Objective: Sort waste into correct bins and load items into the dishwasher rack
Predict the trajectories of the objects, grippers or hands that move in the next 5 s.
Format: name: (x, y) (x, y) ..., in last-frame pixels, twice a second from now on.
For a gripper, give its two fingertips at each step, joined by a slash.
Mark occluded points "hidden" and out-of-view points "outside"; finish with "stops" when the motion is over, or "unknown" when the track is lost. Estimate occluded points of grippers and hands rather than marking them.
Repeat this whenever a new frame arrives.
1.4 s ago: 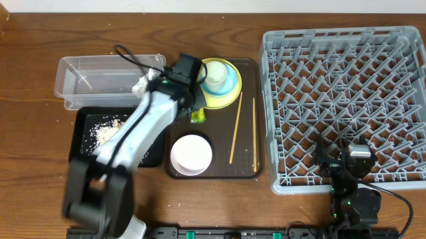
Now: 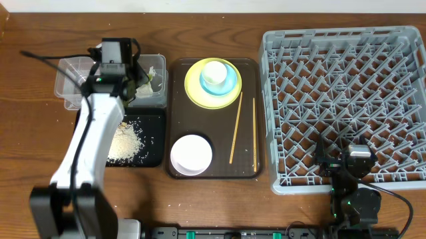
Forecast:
wooden chopstick: (236, 128) (236, 128) (236, 128) (236, 128) (236, 128) (236, 128) (236, 128) (236, 128) (236, 128) (237, 129) (265, 114)
robot's left gripper: (118, 82)/(134, 70) (110, 79)/(135, 62) stops
robot's right gripper: (320, 134)/(358, 136) (320, 134)/(358, 136) (320, 134)/(358, 136) (312, 134)/(344, 134) (314, 107)/(349, 113) (225, 95)/(245, 94) (229, 116)/(234, 117) (231, 123)/(237, 123) (235, 123)/(239, 123) (237, 123)/(237, 123) (250, 100)/(250, 100)

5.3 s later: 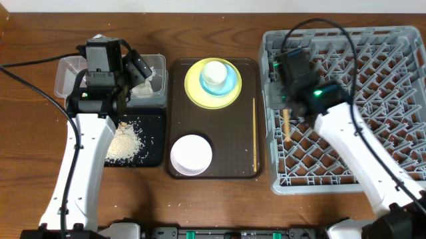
wooden chopstick: (285, 102) (287, 105) (290, 108) (291, 110) stops
wooden chopstick: (254, 135) (254, 135) (254, 135) (254, 135) (254, 135) (254, 135) (254, 135) (254, 135) (253, 135) (250, 134) (249, 121)
robot's right gripper: (286, 91)/(286, 91) (297, 94)/(297, 94) (291, 101)/(291, 101) (287, 101)/(294, 101) (258, 96)/(264, 95) (241, 118)/(250, 117) (243, 129)/(251, 128) (247, 131)/(255, 131) (252, 130)/(256, 131) (247, 130)/(248, 130) (246, 125)/(246, 125)

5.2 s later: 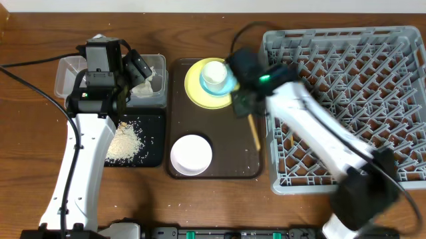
wooden chopstick: (249, 113) (270, 112) (291, 111) (303, 111) (300, 114) stops
robot's right gripper: (250, 100)/(250, 100) (298, 91)/(298, 91) (303, 102)/(303, 102) (299, 103)/(305, 102) (292, 94)/(303, 92) (229, 95)/(239, 91) (197, 103)/(210, 95) (204, 102)/(211, 96) (203, 111)/(210, 103) (205, 115)/(212, 108) (208, 114)/(215, 106)

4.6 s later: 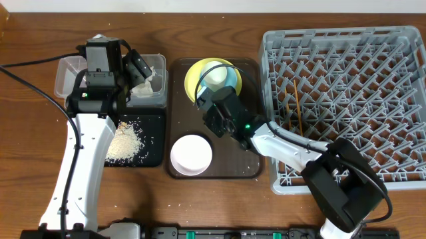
yellow plate: (213, 84) (213, 84) (213, 84) (213, 84) (219, 89) (223, 92) stops
blue bowl: (218, 79) (218, 79) (218, 79) (218, 79) (224, 85) (228, 88) stops
white cup: (214, 75) (214, 75) (214, 75) (214, 75) (221, 81) (225, 84) stops
robot's right gripper: (205, 114)/(212, 106) (208, 114)/(215, 106) (209, 115)/(217, 107) (215, 111)/(222, 104) (218, 119)/(224, 113) (223, 123)/(229, 118) (244, 121)/(252, 114) (273, 94)/(286, 89) (256, 82)/(270, 76) (220, 82)/(227, 77) (218, 94)/(222, 91)

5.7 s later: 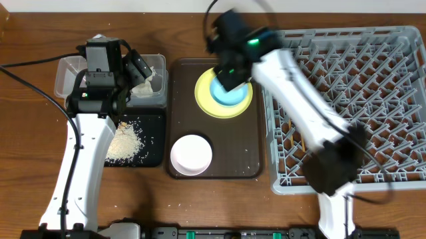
white cup: hidden (313, 56) (310, 57) (306, 59) (299, 57) (294, 59) (293, 59) (286, 54) (279, 53) (281, 60) (284, 67)
robot's right gripper: (230, 77)/(230, 77) (306, 54)/(306, 54) (313, 54)/(313, 54) (306, 58)/(306, 58) (300, 55)/(300, 55) (297, 57)/(297, 57) (297, 57)/(297, 57) (294, 49)/(294, 49) (279, 54)/(279, 54) (278, 63)/(278, 63) (289, 80)/(289, 80)

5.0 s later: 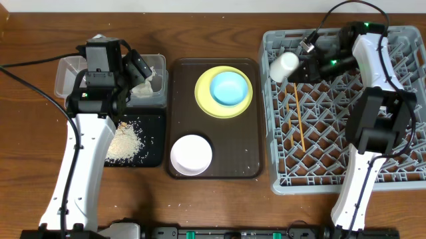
blue bowl: (228, 88) (228, 88) (228, 88) (228, 88) (228, 88) hidden hidden hidden hidden (338, 85) (332, 93)
robot's right gripper: (289, 80)/(289, 80) (304, 76)/(307, 76) (333, 59)/(338, 59) (287, 65)/(293, 63) (220, 75)/(229, 69) (209, 96)/(219, 88) (217, 103)/(217, 103) (220, 100)/(220, 100) (272, 75)/(272, 75) (325, 86)/(325, 86) (307, 90)/(307, 90)

